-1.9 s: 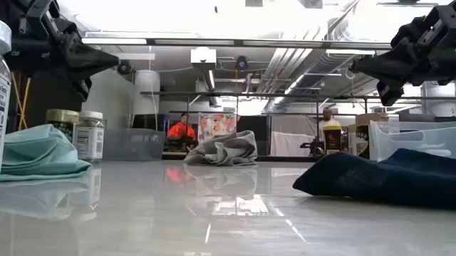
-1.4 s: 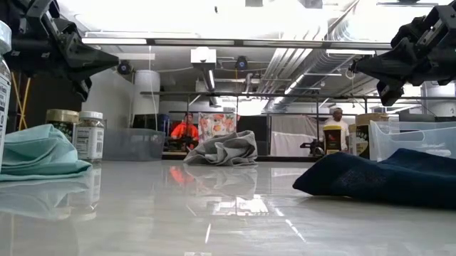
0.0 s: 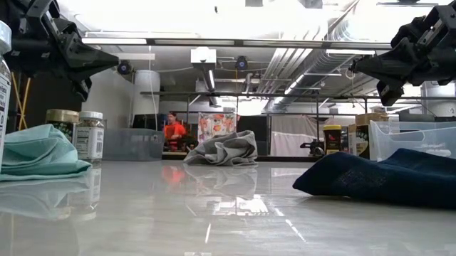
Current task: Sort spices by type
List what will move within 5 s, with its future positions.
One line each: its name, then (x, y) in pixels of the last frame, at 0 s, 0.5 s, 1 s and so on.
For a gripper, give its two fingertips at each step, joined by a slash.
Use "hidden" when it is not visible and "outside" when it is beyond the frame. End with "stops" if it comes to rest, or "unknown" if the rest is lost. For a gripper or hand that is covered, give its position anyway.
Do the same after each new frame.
gold-lidded spice jar with green label: (373, 139) (373, 139) (373, 139) (373, 139) (373, 139) (373, 139) (373, 139) (373, 139) (374, 139) (377, 129) (400, 40)
robot's right gripper: (356, 68)/(356, 68) (356, 68)/(356, 68) (356, 68)/(356, 68) (355, 33)/(355, 33) (356, 23)/(359, 37) (343, 93)/(370, 99) (348, 123)/(377, 123) (365, 125)/(392, 123) (360, 125)/(383, 124) (364, 111)/(380, 111) (396, 19)/(408, 40)

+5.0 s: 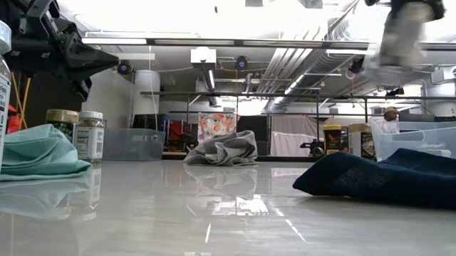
gold-lidded spice jar with green label: (400, 40) (428, 109) (422, 130) stops
gold-lidded spice jar with black and white label: (363, 144) (363, 144) (363, 144) (363, 144) (363, 144) (363, 144) (363, 144) (363, 144) (366, 102) (370, 46) hidden
robot's right gripper: (396, 19)/(408, 40) (430, 90)/(444, 93) (400, 105)/(421, 106) (358, 65)/(388, 71) (341, 102)/(369, 100) (349, 120)/(376, 122) (347, 125)/(372, 128) (349, 135)/(374, 137) (351, 111)/(373, 112) (360, 30)/(375, 51) outside

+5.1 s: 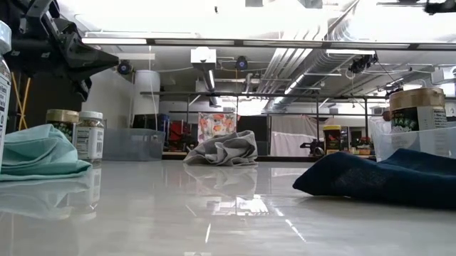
gold-lidded spice jar with green label: (419, 132) (419, 132) (411, 132) (404, 132) (398, 133) (386, 134) stops
gold-lidded spice jar with black and white label: hidden (453, 60) (445, 103) (441, 126) (437, 128) (418, 128) (409, 130) (408, 131) (408, 131) (409, 131) (417, 131)
clear plastic bin: (419, 148) (419, 148) (419, 148) (418, 147) (416, 145) (411, 145) stops
robot's right gripper: outside outside (433, 99)/(437, 106) (411, 103)/(428, 114) (417, 107)/(433, 115) (385, 102)/(396, 110) (396, 92)/(397, 104) outside/(361, 27) (307, 58)/(308, 67) (353, 119)/(353, 119) (417, 117)/(417, 117)

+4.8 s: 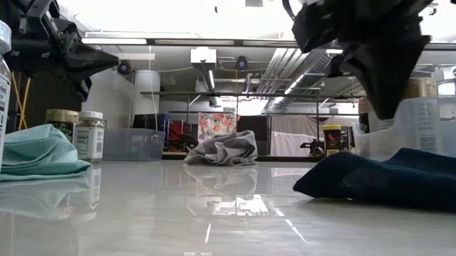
gold-lidded spice jar with black and white label: (410, 131) (425, 131) stops
robot's left gripper: (119, 61)/(119, 61) (119, 61)/(119, 61) (120, 40)/(120, 40) (114, 20)/(114, 20) (128, 13)/(131, 1) (94, 75)/(109, 77) (96, 100)/(98, 99) (96, 113)/(88, 109) (96, 120)/(88, 118) (92, 125)/(85, 123) (92, 125)/(85, 123)
robot's right gripper: (387, 119)/(387, 119) (406, 102)/(406, 102) (303, 28)/(303, 28) (292, 22)/(292, 22) (284, 39)/(284, 39) (276, 59)/(276, 59) (267, 57)/(267, 57) stops

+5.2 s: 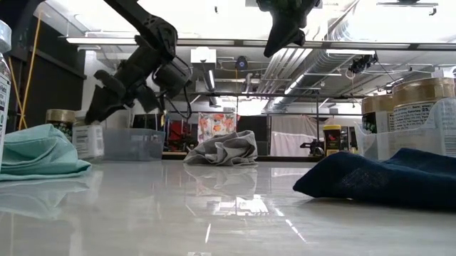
white-lidded glass seasoning jar: (88, 137) (86, 142) (84, 147) (82, 153) (78, 153) (92, 140) (123, 107) (128, 98) (114, 127) (114, 130) (113, 134)
robot's left gripper: (93, 122)/(90, 121) (111, 101)/(111, 100) (115, 107)/(118, 107) (82, 135)/(95, 140) (82, 149)/(99, 155) (97, 149)/(106, 152) (145, 74)/(153, 73) (126, 97)/(134, 98) (110, 112)/(119, 113) (108, 111)/(122, 113) (107, 116)/(121, 119)
robot's right gripper: (267, 56)/(267, 56) (266, 56)/(266, 56) (266, 56)/(266, 56) (266, 56)/(266, 56) (265, 56)/(265, 56) (265, 55)/(265, 55) (264, 55)/(264, 55) (258, 51)/(258, 51) (248, 43)/(248, 43) stops

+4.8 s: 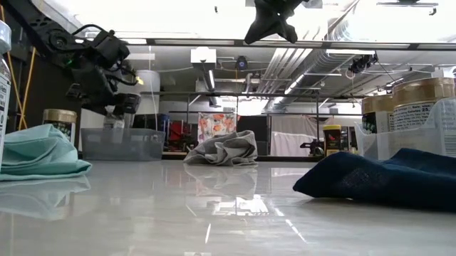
white-lidded glass seasoning jar: (2, 101) (2, 101) (2, 101) (2, 101) (2, 101) (2, 101) (2, 101) (18, 104) (95, 120) (155, 133) (145, 135)
robot's left gripper: (107, 114)/(121, 116) (104, 122)/(119, 125) (103, 126)/(117, 128) (110, 110)/(124, 112) (156, 81)/(166, 73) outside outside outside (64, 50)/(64, 50) (155, 109)/(155, 109) (140, 110)/(140, 110)
robot's right gripper: (247, 42)/(247, 42) (247, 42)/(247, 42) (247, 43)/(247, 43) (247, 43)/(247, 43) (247, 43)/(247, 43) (248, 44)/(248, 44) (249, 47)/(249, 47) (254, 50)/(254, 50) stops

